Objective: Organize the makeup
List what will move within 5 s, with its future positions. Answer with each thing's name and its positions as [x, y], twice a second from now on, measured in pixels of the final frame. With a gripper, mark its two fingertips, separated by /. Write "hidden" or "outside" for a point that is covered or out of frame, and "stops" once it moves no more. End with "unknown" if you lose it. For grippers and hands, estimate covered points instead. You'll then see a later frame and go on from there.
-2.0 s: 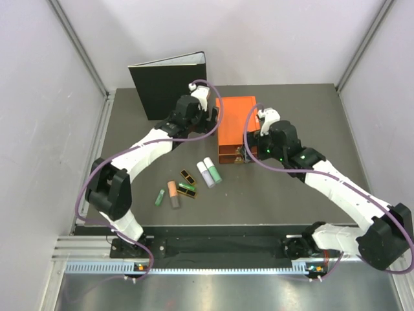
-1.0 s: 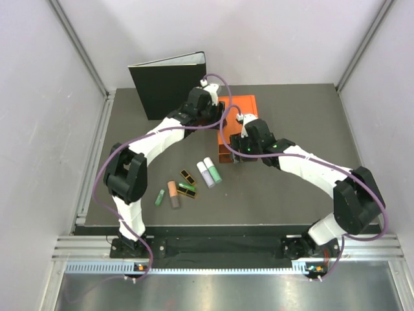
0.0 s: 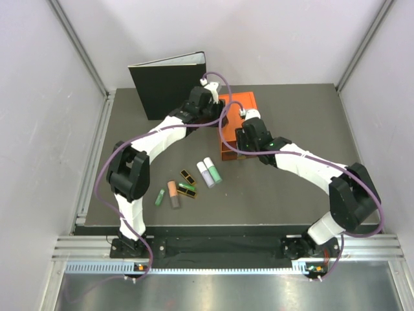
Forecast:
clear drawer with gold knob: [239, 124] [242, 132] [246, 143] [249, 151] stops
robot's left gripper: [217, 121]/[228, 122] [217, 120]/[227, 121] [216, 120]/[227, 121] [215, 120]/[227, 120] [210, 119]/[225, 120] [194, 111]/[215, 113] [165, 140]/[188, 139] [153, 162]/[175, 156] [146, 160]/[167, 152] [147, 159]/[167, 150] [149, 154]/[170, 145]
robot's right gripper: [239, 147]/[247, 145] [243, 155]/[252, 154] [249, 167]/[258, 165] [251, 173]/[259, 171] [251, 183]/[269, 175] [243, 165]/[260, 156] [211, 155]/[226, 144] [196, 175]/[206, 164] [203, 177]/[208, 172] [206, 178]/[207, 176] [206, 175]/[209, 172]

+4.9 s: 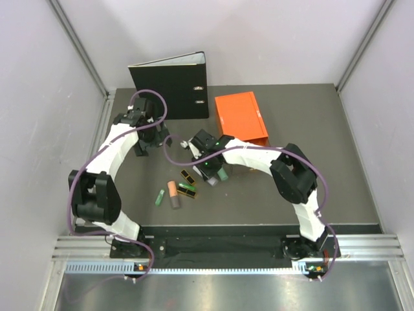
lavender bottle with white cap: [205, 176] [200, 141] [231, 141] [251, 139] [250, 153] hidden [247, 148] [248, 148] hidden hidden hidden
green bottle with white cap: [219, 168] [213, 170] [207, 173] [208, 172] [213, 170] [214, 169] [212, 171] stops
robot's left gripper: [148, 154]/[169, 146] [154, 152]/[174, 143] [159, 151]/[178, 142] [161, 152]/[180, 143] [163, 152]/[181, 144] [164, 152]/[182, 144] [165, 151]/[183, 142] [164, 148]/[183, 140] [158, 146]/[176, 137] [155, 144]/[173, 135] [156, 144]/[174, 134]
robot's right gripper: [206, 177]/[209, 175] [202, 148]/[205, 143] [240, 144]/[242, 139] [251, 139]/[254, 134] [253, 155]/[255, 150] [250, 152]/[253, 147] [249, 145]/[259, 131] [224, 137]/[236, 124] [204, 166]/[214, 155] [207, 173]/[215, 166] [211, 180]/[217, 174]

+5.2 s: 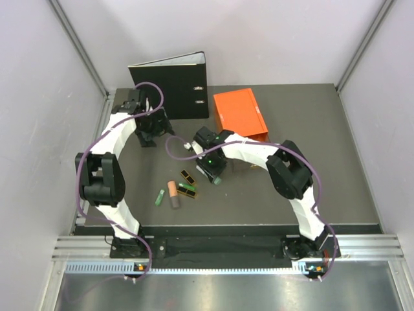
green bottle with white cap: [210, 172] [206, 166] [203, 144] [239, 134] [249, 137] [248, 142] [248, 143] [248, 143] hidden hidden hidden
robot's left gripper: [156, 145]/[174, 135] [158, 147]/[175, 137] [159, 145]/[177, 135] [162, 144]/[179, 134] [164, 144]/[181, 134] [165, 144]/[181, 134] [166, 143]/[182, 133] [167, 142]/[182, 132] [166, 139]/[182, 129] [154, 130]/[171, 120] [120, 126]/[137, 111]
robot's right gripper: [212, 180]/[216, 177] [206, 175]/[209, 171] [208, 151]/[211, 146] [249, 145]/[252, 140] [256, 146]/[258, 141] [250, 145]/[253, 138] [254, 147]/[258, 139] [252, 140]/[261, 127] [209, 151]/[216, 137] [186, 177]/[191, 168] [169, 189]/[174, 181]

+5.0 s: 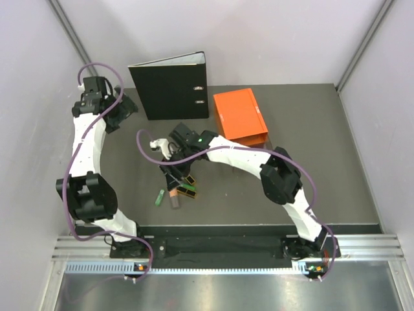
peach tube with gray cap: [173, 194] [171, 195] [165, 197] [163, 198] [166, 197] [170, 196] [175, 183] [183, 163] [225, 132] [249, 145] [255, 147]
small green lip balm tube: [160, 198] [160, 198] [155, 196] [149, 194] stops
robot's left gripper: [120, 126]/[137, 111] [115, 123]/[132, 108] [116, 125]/[134, 110] [117, 129]/[135, 115] [117, 131]/[135, 117] [116, 130]/[134, 116] [117, 128]/[135, 115] [125, 135]/[141, 121] [132, 132]/[146, 117] [146, 128]/[160, 114] [151, 123]/[165, 110]
robot's right gripper: [168, 190]/[172, 182] [167, 196]/[172, 187] [168, 194]/[174, 185] [162, 193]/[170, 184] [157, 198]/[168, 185] [165, 192]/[167, 190] [169, 197]/[171, 193] [174, 159]/[176, 156] [222, 122]/[225, 118] [243, 142]/[246, 139] [249, 142]/[252, 138]

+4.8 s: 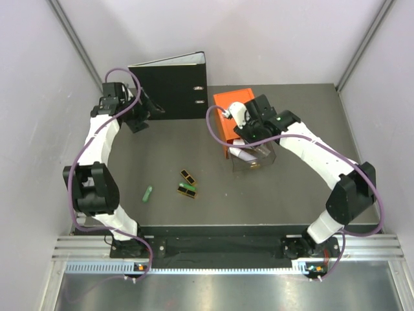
clear drawer with gold knob: [250, 150] [250, 150] [250, 150] [250, 150] [250, 150] [250, 149] [250, 146] [245, 130] [243, 126] [241, 122] [240, 119]
lavender bottle with white cap: [243, 154] [243, 154] [243, 154] [243, 154] [243, 154] [243, 154] [243, 152] [245, 143] hidden hidden hidden
robot's left gripper: [149, 125]/[163, 111] [152, 123]/[166, 109] [165, 120]/[180, 107] [195, 110]/[211, 102] [207, 122]/[224, 116] [214, 128]/[231, 123] stops
robot's right gripper: [249, 142]/[252, 138] [248, 142]/[253, 136] [247, 142]/[254, 133] [246, 137]/[256, 129] [257, 166]/[260, 163] [256, 173]/[256, 173] [257, 167]/[257, 167] [252, 151]/[252, 151] [244, 143]/[244, 143] [243, 157]/[251, 152] [238, 156]/[253, 149]

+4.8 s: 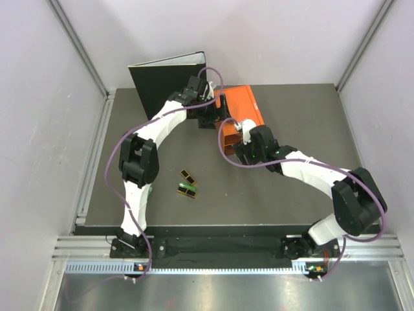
robot's right gripper: [240, 158]/[253, 150] [238, 151]/[251, 147] [240, 146]/[245, 145] [239, 146]/[244, 145] [243, 155]/[244, 155] [241, 158]/[247, 155] [232, 157]/[244, 152] [233, 150]/[246, 146] [241, 148]/[241, 148] [233, 150]/[242, 147] [231, 149]/[241, 145]

